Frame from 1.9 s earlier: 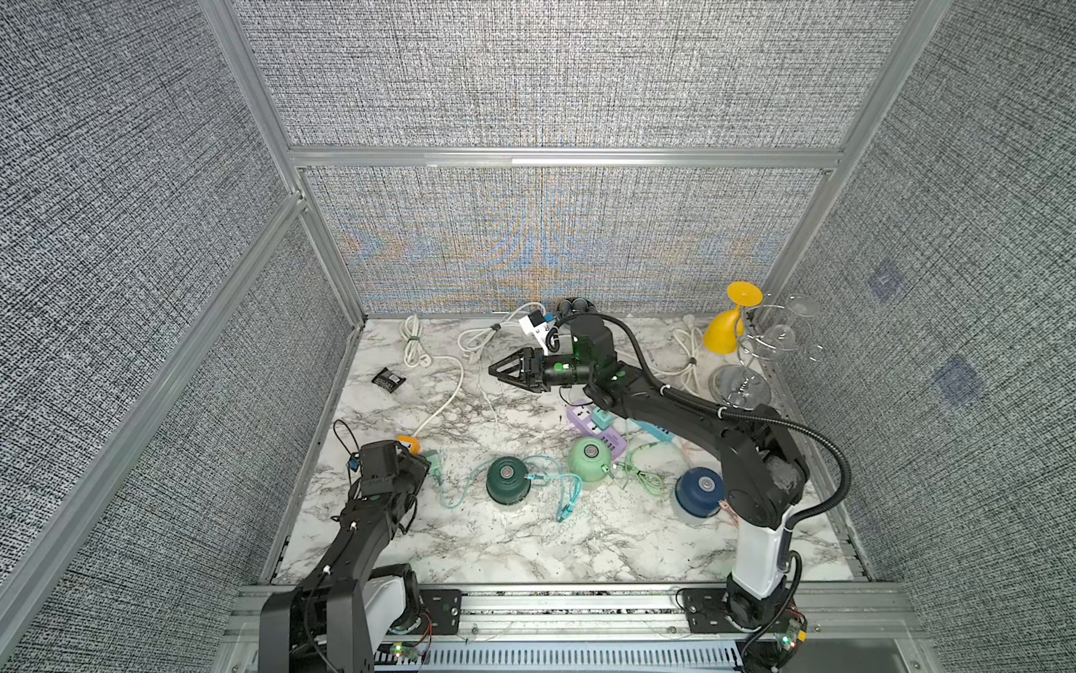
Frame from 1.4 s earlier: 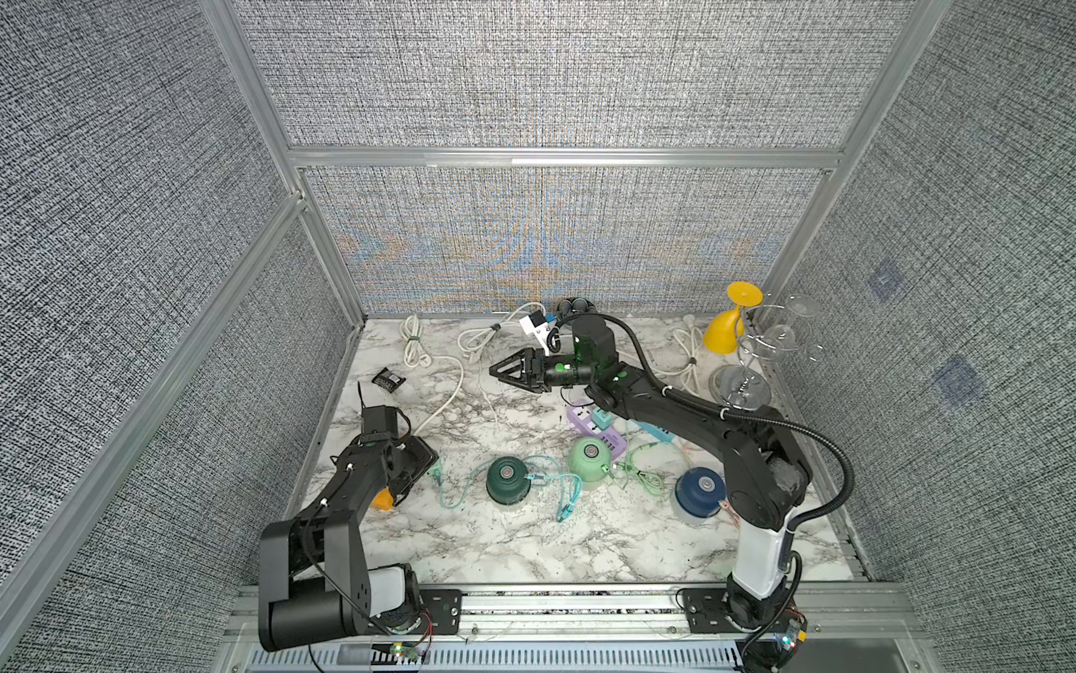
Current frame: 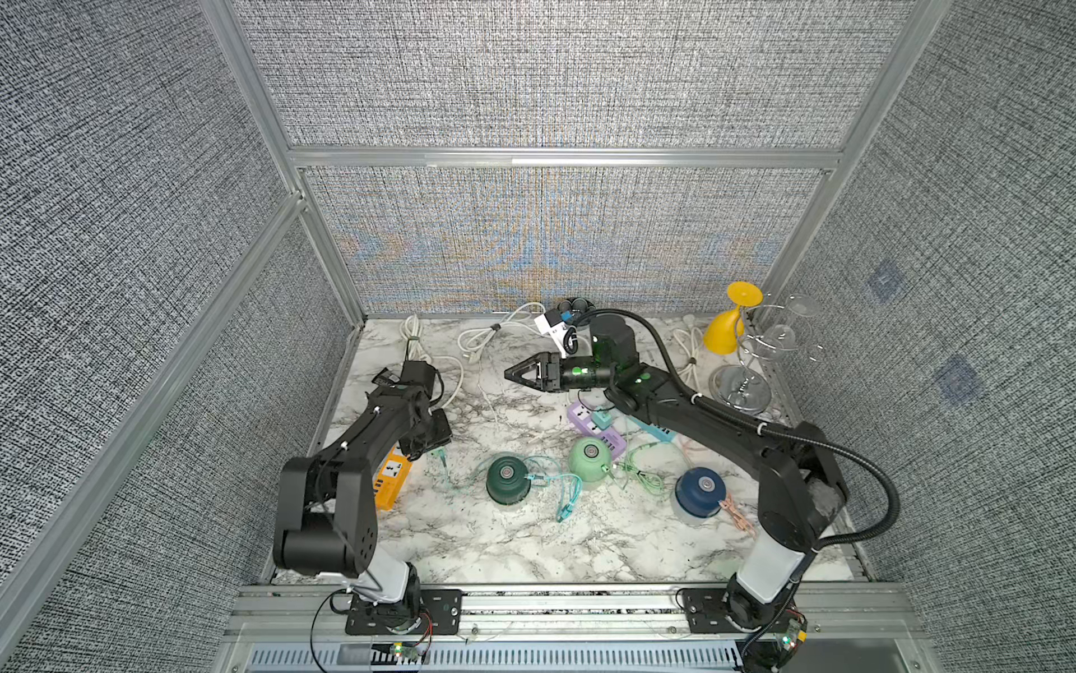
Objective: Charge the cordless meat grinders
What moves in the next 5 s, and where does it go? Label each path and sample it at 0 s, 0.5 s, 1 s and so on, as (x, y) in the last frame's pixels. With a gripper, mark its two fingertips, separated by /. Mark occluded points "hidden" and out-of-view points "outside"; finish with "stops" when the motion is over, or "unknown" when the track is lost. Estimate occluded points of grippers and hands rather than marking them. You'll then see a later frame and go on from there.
orange power strip: (393, 473) (393, 473) (393, 473) (393, 473) (393, 473) (393, 473) (393, 473) (393, 473) (409, 474) (441, 476) (457, 476)
mint green charger plug: (435, 444) (443, 420) (449, 412) (447, 404) (444, 407) (442, 407) (471, 392) (481, 400) stops
robot's left gripper: (427, 448)/(443, 441) (437, 415)/(449, 401) (439, 414)/(444, 397) (440, 408)/(443, 390) (441, 411)/(443, 393) (439, 413)/(441, 390) (387, 458)/(409, 414) (354, 505)/(373, 464) (385, 495)/(403, 470) (431, 474)/(443, 450) (428, 493)/(432, 486)
robot's right gripper: (505, 375)/(513, 376) (477, 411)/(490, 398) (454, 416)/(469, 400) (440, 413)/(455, 399) (434, 410)/(445, 402) (435, 407)/(438, 405) (474, 394)/(478, 392) (485, 404)/(490, 401) (491, 395)/(495, 392) (490, 390)/(495, 387) (474, 414)/(481, 411)

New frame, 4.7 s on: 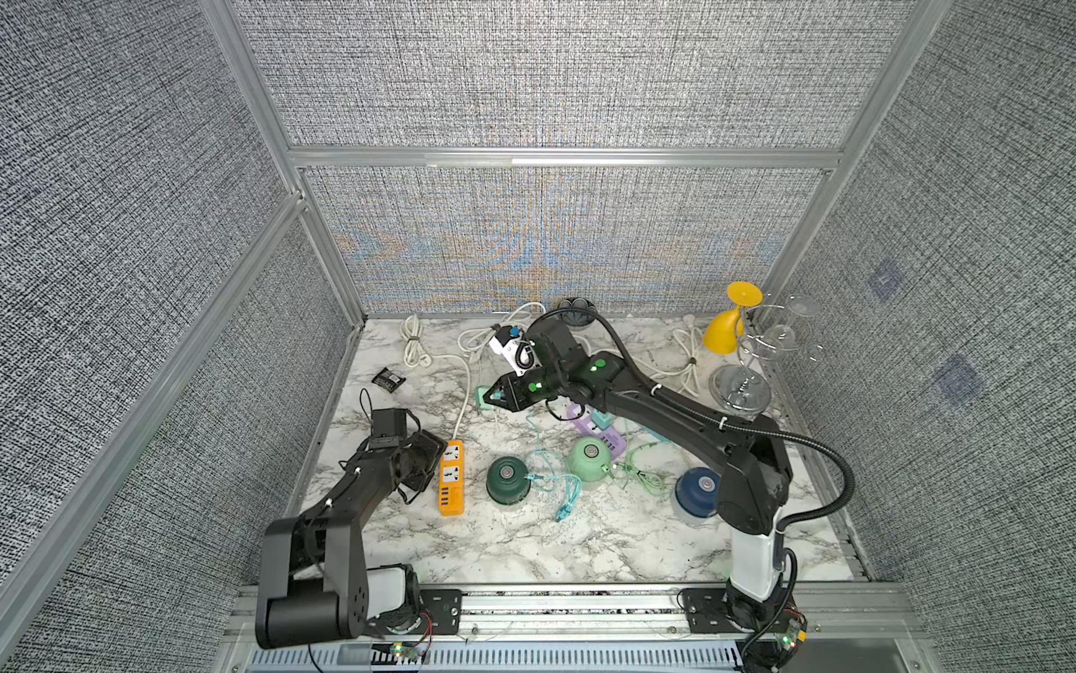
orange power strip: (452, 476) (460, 476) (468, 475) (476, 474) (479, 472) (495, 468) (513, 461) stops
mint green charger plug: (484, 397) (482, 408) (480, 420) (477, 431) (482, 424) (503, 417) (513, 419) (515, 428) stops
dark green meat grinder: (508, 481) (508, 481) (508, 481) (508, 481) (510, 481) (524, 480) (544, 480) stops
teal charging cable: (555, 486) (555, 486) (555, 486) (555, 486) (557, 486) (570, 488) (582, 494) stops
robot's left gripper: (432, 471)/(445, 445) (428, 501)/(431, 497) (449, 480)/(450, 478) (457, 473)/(460, 468) (462, 468)/(465, 464) (484, 458)/(486, 455) (495, 454)/(499, 450) (478, 461)/(488, 452) (463, 478)/(474, 471) (460, 483)/(471, 476) (468, 477)/(477, 471)
robot's right gripper: (486, 398)/(492, 395) (470, 420)/(477, 417) (474, 433)/(481, 430) (474, 431)/(481, 429) (481, 418)/(489, 416) (505, 415)/(513, 414) (510, 414)/(517, 413) (512, 432)/(519, 430) (516, 430)/(524, 429) stops

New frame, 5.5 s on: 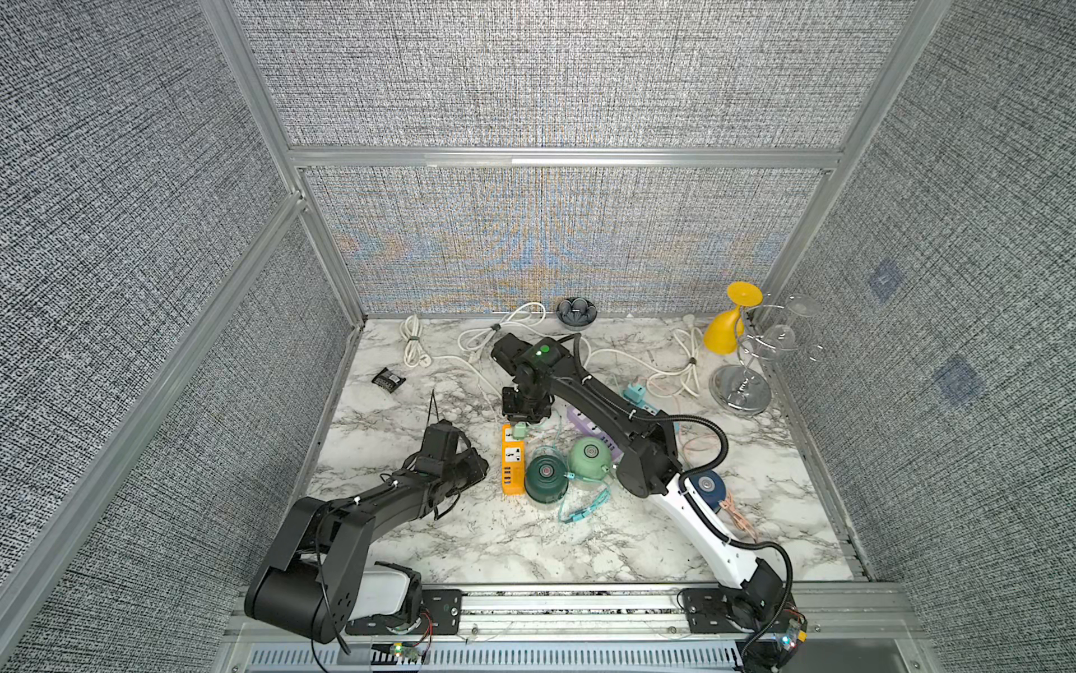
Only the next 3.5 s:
navy blue meat grinder: (699, 493) (699, 493) (699, 493) hidden (699, 493) (697, 493) (686, 492) (671, 490)
robot's left gripper: (480, 471)/(487, 467) (481, 471)/(487, 467) (471, 482)/(479, 477) (445, 460)/(479, 441) (387, 407)/(436, 397) (378, 429)/(422, 421) (387, 411)/(429, 406) (389, 410)/(431, 404)
robot's right gripper: (515, 427)/(523, 427) (512, 433)/(520, 432) (499, 426)/(522, 423) (488, 390)/(530, 383) (619, 389)/(663, 372) (700, 425)/(748, 425) (672, 415)/(713, 412) (679, 408)/(720, 409)

